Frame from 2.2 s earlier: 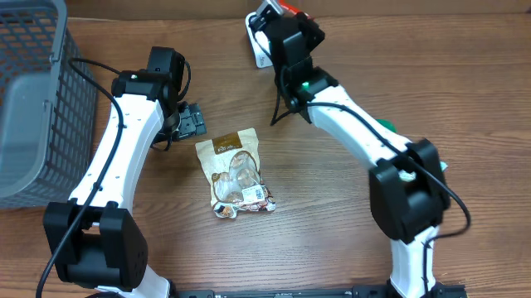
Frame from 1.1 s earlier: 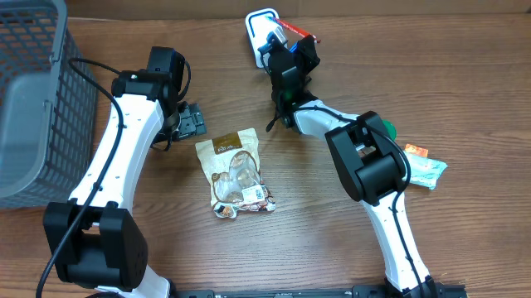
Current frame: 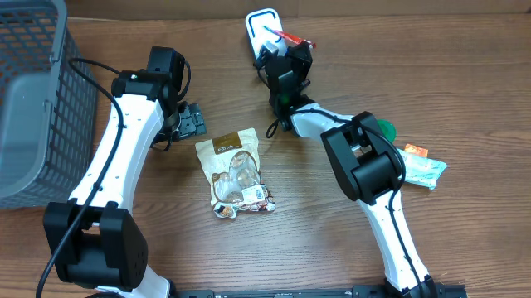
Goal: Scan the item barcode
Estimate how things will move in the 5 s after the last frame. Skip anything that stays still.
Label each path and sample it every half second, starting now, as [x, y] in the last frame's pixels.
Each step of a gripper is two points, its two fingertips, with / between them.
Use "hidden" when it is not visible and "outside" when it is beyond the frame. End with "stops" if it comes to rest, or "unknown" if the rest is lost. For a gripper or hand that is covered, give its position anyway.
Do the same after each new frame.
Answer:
red stick packet: [290, 36] [291, 29] [303, 78] [321, 142] [334, 159] [342, 161] [348, 165] stops
robot's left gripper: [155, 145]/[195, 131] [155, 145]/[195, 131] [155, 145]/[195, 131] [155, 145]/[195, 131] [155, 145]/[195, 131] [155, 145]/[195, 131] [155, 145]/[195, 131] [156, 143]/[196, 129] [158, 152]/[197, 137] [192, 177]/[193, 176] [241, 153]/[242, 152]
robot's right gripper: [307, 43]/[307, 43] [306, 40]/[306, 40] [326, 90]/[326, 90] [331, 170]/[331, 170] [340, 175]/[340, 175] [344, 177]/[355, 176] [318, 162]/[337, 162] [286, 158]/[305, 159] [286, 158]/[306, 160] [288, 158]/[307, 159] [290, 163]/[310, 164]

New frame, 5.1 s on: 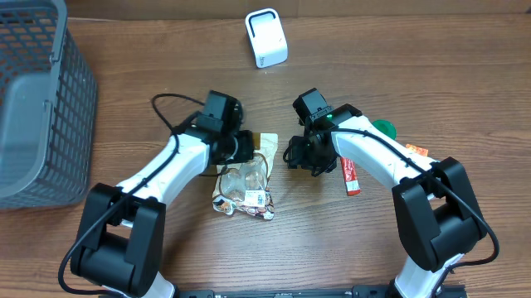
beige snack pouch: [246, 175] [246, 175] [246, 175] [246, 175] [239, 171] [235, 169] [235, 169] [245, 168] [251, 169] stops
robot's left gripper: [251, 152]/[252, 152] [239, 169]/[242, 168] [204, 175]/[211, 174] [209, 161]/[218, 159] [196, 155]/[205, 152] [179, 161]/[199, 151] [169, 176]/[192, 167] [169, 174]/[195, 164] [188, 170]/[214, 159] [204, 181]/[230, 171] [207, 183]/[230, 174]
robot's right gripper: [290, 163]/[310, 164] [290, 162]/[311, 164] [290, 163]/[312, 165] [283, 187]/[294, 188] [242, 217]/[247, 217] [255, 165]/[262, 165] [240, 142]/[259, 140] [267, 162]/[284, 161] [272, 163]/[299, 163] [267, 161]/[294, 157] [268, 163]/[295, 160]

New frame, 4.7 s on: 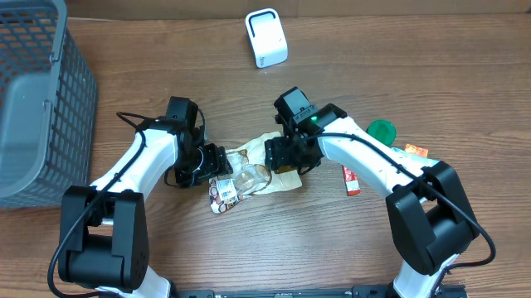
beige snack pouch: [251, 170] [252, 170] [257, 170] [257, 170] [259, 161] [264, 161] [265, 161] [264, 160] [264, 159] [253, 148] [253, 142]
robot's left gripper: [205, 182]/[230, 171] [210, 182]/[230, 173] [222, 181]/[234, 177] [228, 179]/[234, 176] [228, 164]/[232, 162] [222, 166]/[240, 160] [224, 163]/[245, 158] [228, 161]/[246, 156] [238, 159]/[244, 158] [221, 145]/[223, 145] [224, 146]/[225, 145]
robot's right gripper: [268, 164]/[295, 160] [268, 164]/[295, 160] [266, 166]/[299, 161] [263, 171]/[297, 164] [279, 159]/[310, 158] [276, 162]/[307, 160] [276, 163]/[305, 161] [273, 164]/[302, 161] [270, 167]/[299, 164] [281, 160]/[311, 159] [274, 140]/[304, 143]

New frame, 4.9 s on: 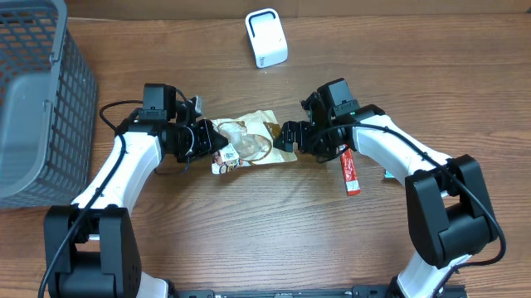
beige snack pouch: [252, 142] [255, 146] [248, 148] [243, 150] [246, 153] [249, 143] [258, 104] [266, 42] [269, 2] hidden [267, 8]
robot's left gripper: [224, 144]/[224, 144] [226, 148]/[226, 148] [226, 150]/[227, 149] [215, 154]/[225, 150] [175, 152]/[208, 142] [142, 132]/[180, 119] [119, 125]/[154, 108] [123, 125]/[158, 107] stops
robot's right gripper: [276, 144]/[306, 146] [267, 141]/[296, 145] [253, 151]/[268, 156] [257, 154]/[262, 155] [262, 154]/[267, 154] [264, 152]/[269, 152] [286, 111]/[293, 108] [304, 25]/[313, 18] outside outside [276, 18]/[282, 13]

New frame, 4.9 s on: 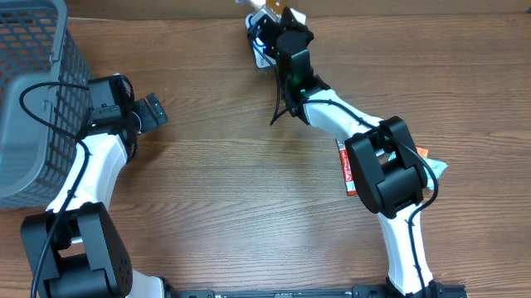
beige snack pouch: [270, 5] [255, 22] [251, 25] [259, 33] [272, 106] [280, 150] stops
robot's right gripper: [280, 16]/[286, 11] [258, 36]/[262, 31] [260, 44]/[265, 38] [280, 35]/[288, 30] [296, 128]/[303, 125] [289, 145]/[322, 133] [289, 139]/[325, 127] [289, 139]/[325, 127] [290, 135]/[326, 123] [310, 124]/[355, 104] [351, 158]/[404, 127]

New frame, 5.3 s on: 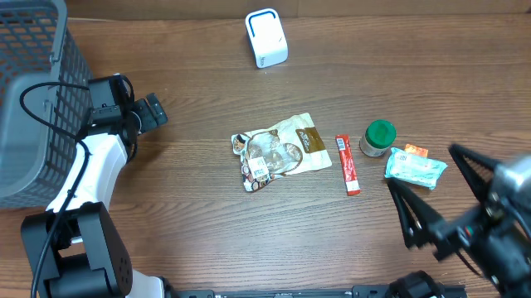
robot's left gripper: [124, 124]/[158, 107] [124, 124]/[158, 107] [124, 124]/[158, 107] [124, 124]/[158, 107] [124, 124]/[158, 107] [124, 124]/[158, 107] [124, 124]/[158, 107] [124, 124]/[158, 107] [124, 124]/[158, 107] [124, 124]/[158, 107] [110, 111]/[147, 93]
robot's right gripper: [386, 194]/[443, 160] [389, 241]/[441, 218] [396, 259]/[449, 239] [404, 199]/[466, 180] [389, 182]/[447, 162] [361, 175]/[409, 158] [349, 181]/[391, 166] stops

